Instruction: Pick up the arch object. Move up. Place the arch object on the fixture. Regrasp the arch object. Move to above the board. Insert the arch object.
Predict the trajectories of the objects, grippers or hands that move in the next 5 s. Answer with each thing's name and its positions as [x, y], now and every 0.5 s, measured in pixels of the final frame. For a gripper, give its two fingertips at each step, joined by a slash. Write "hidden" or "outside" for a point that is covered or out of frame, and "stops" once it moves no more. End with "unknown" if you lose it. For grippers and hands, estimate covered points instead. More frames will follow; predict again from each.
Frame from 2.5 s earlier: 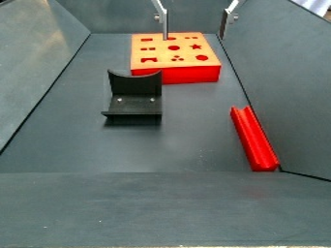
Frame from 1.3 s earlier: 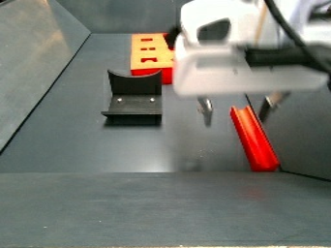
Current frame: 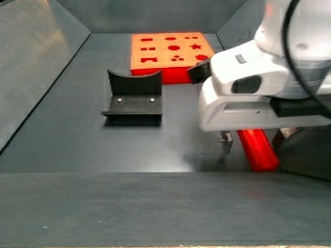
red arch peg: [254, 139] [247, 138] [240, 137] [241, 134] [241, 131] [246, 120] [254, 99] [255, 75] [242, 47] [219, 24] [195, 17]
gripper: [228, 150]/[272, 147] [219, 154]/[262, 152] [231, 153]/[251, 152] [230, 154]/[250, 153] [232, 152]/[252, 151] [237, 137]/[259, 136] [243, 118]/[266, 117] [254, 89]/[280, 89] [243, 60]/[270, 60] [203, 35]/[226, 36] [177, 23]/[199, 24]

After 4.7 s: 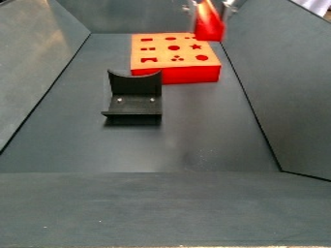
red arch peg: [208, 17] [186, 17] [163, 17] [141, 17] [137, 38] [134, 60] [135, 76] [135, 79] stops
gripper: [192, 30]/[215, 31] [167, 20]/[188, 21] [150, 30]/[171, 31] [131, 32]/[152, 32] [123, 45]/[143, 44] [126, 79]/[144, 79] [125, 99]/[141, 99] [115, 97]/[151, 98] [110, 75]/[149, 76] [105, 50]/[148, 50] [103, 4]/[146, 1]

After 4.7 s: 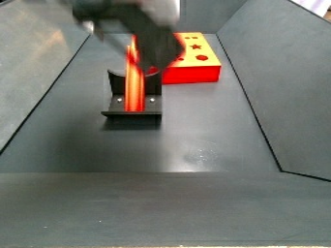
red arch peg: [135, 79] [135, 79] [135, 79] [135, 79] [135, 79] [135, 79] [135, 79] [135, 79] [135, 79] [135, 79] [135, 67]
gripper: [103, 36]/[146, 35] outside outside outside outside outside outside [110, 5]/[154, 1] [115, 40]/[155, 35] [117, 63]/[154, 60] [127, 57]/[143, 55]

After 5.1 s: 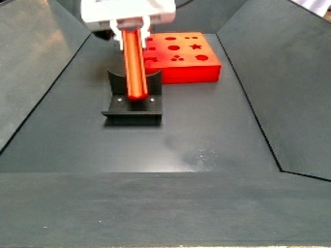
red arch peg: [135, 64] [133, 30] [131, 6] hidden hidden hidden hidden hidden [174, 1] [163, 6] [156, 16]
gripper: [126, 51]/[143, 49] [122, 20]/[140, 17] outside outside outside outside outside outside outside outside [142, 1]/[158, 0]

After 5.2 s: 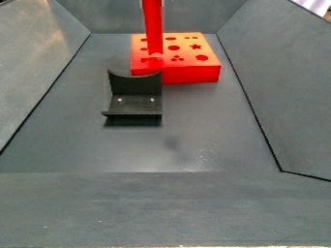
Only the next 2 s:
red arch peg: [154, 20] [149, 22] [146, 23] [146, 26] [148, 30]
gripper: [143, 6]/[159, 5] [138, 8]/[154, 7] [135, 8]/[151, 8] [136, 12]/[152, 12] [139, 15]/[155, 15]

